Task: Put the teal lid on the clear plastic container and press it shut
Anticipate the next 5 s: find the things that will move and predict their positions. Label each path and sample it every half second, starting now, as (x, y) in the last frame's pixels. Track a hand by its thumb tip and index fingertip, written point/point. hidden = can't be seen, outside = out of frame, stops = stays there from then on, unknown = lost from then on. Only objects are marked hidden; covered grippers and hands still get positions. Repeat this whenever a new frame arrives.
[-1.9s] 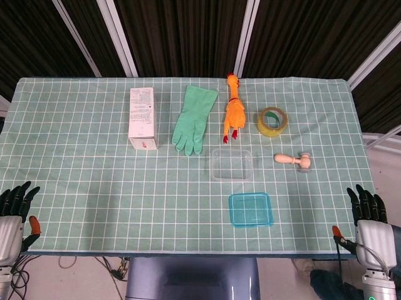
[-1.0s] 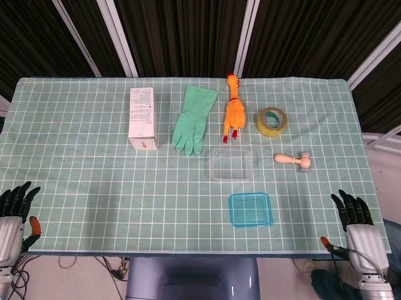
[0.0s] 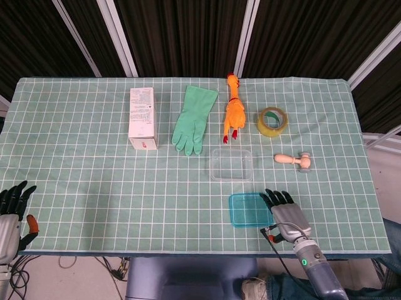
right robot hand: (269, 237)/(260, 193) (254, 231)/(243, 190) (253, 231)/(243, 191) (252, 230)/(241, 190) (251, 229)/(241, 189) (251, 229)/(240, 189) (251, 229)/(240, 189) (250, 228)/(239, 188) (248, 228)/(239, 188) (247, 228)/(239, 187) (251, 227)/(242, 185)

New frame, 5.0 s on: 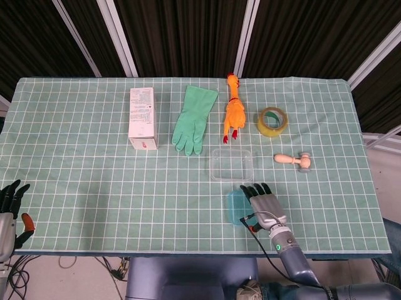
teal plastic lid: (249, 206) (267, 203) (274, 181) (257, 161) (245, 162) (237, 162) (234, 163) (233, 163) stops
left robot hand: (24, 214)/(29, 184) (25, 214)/(31, 185) (22, 212)/(28, 183) (20, 210)/(25, 182) (20, 210)/(24, 181) (18, 209)/(22, 181) stops
right robot hand: (249, 227)/(241, 186) (267, 226)/(258, 181) (271, 203)/(264, 158) (254, 180)/(247, 138) (243, 181)/(235, 140) (236, 181)/(228, 141) (232, 181)/(225, 141) (231, 181)/(224, 141) stops

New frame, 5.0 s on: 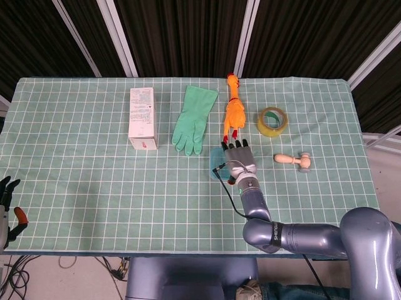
right robot hand: (229, 182)/(222, 142) (229, 182)/(222, 142) (231, 183)/(224, 144) (232, 184)/(225, 145) (237, 179)/(231, 144) (247, 175)/(244, 157) (249, 174)/(249, 165) (248, 176)/(249, 172) (245, 176)/(245, 173) stops

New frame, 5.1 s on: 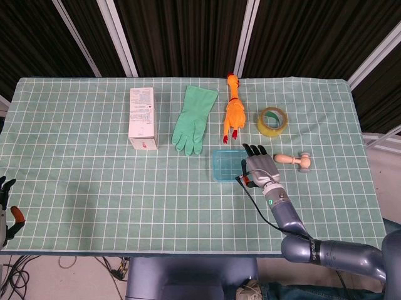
right robot hand: (244, 178)/(244, 175) (244, 179)/(245, 177) (241, 176)/(242, 173) (234, 172)/(235, 169) (219, 170)/(220, 167) (217, 174)/(217, 171) (217, 175)/(216, 172) (216, 173)/(216, 170) (222, 157)/(224, 154) (220, 151)/(221, 149) (219, 150)/(219, 148)

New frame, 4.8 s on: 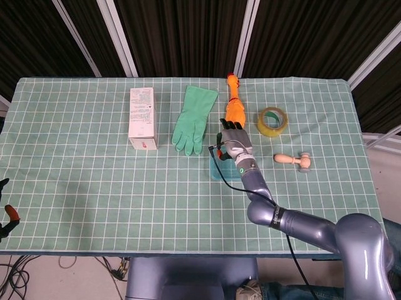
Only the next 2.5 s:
right robot hand: (218, 151)/(219, 148) (219, 149)/(220, 148) (218, 150)/(219, 148) (218, 151)/(219, 149) (218, 152)/(218, 150) (220, 153)/(217, 136)

